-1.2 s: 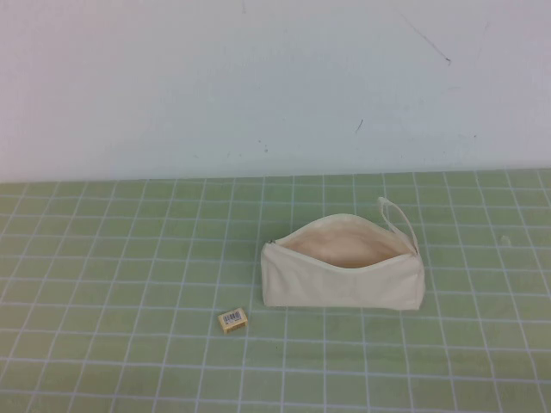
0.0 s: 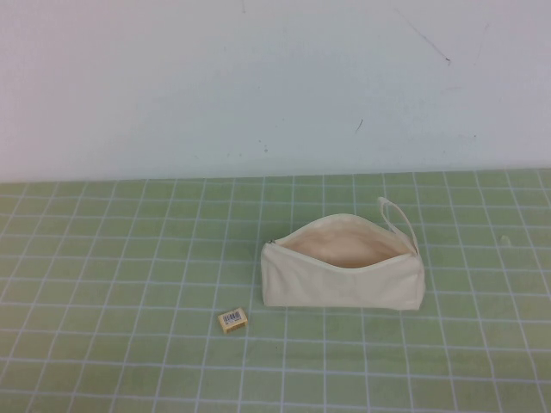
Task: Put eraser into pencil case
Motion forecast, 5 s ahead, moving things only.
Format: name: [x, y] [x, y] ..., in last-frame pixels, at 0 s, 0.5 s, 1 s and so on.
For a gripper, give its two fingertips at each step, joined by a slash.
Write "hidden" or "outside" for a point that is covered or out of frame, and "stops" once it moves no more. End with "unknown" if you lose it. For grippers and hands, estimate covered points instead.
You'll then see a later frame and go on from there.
small yellow eraser with barcode: [232, 320] [232, 320] [232, 320] [232, 320] [232, 320] [230, 324] [225, 330] hidden hidden hidden hidden
robot's left gripper: outside outside [45, 291]/[45, 291] [174, 308]/[178, 310] [209, 316]/[249, 328] [218, 322]/[258, 330] [215, 328]/[239, 333] [273, 218]/[299, 225] [313, 226]/[337, 233] [302, 215]/[332, 227] [243, 203]/[244, 203]

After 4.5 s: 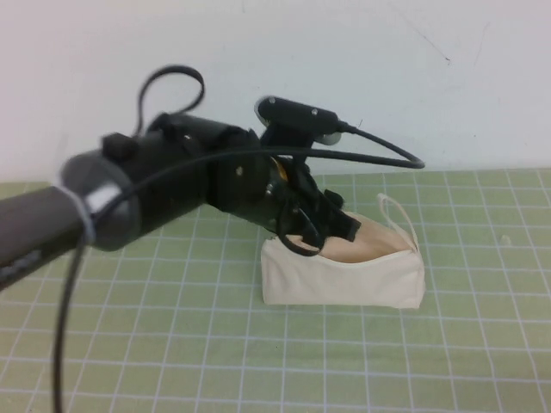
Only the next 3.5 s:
robot's left gripper: [302, 215]/[332, 227] [243, 203]/[244, 203] [105, 287]/[106, 288] [13, 335]/[13, 335] outside outside stops

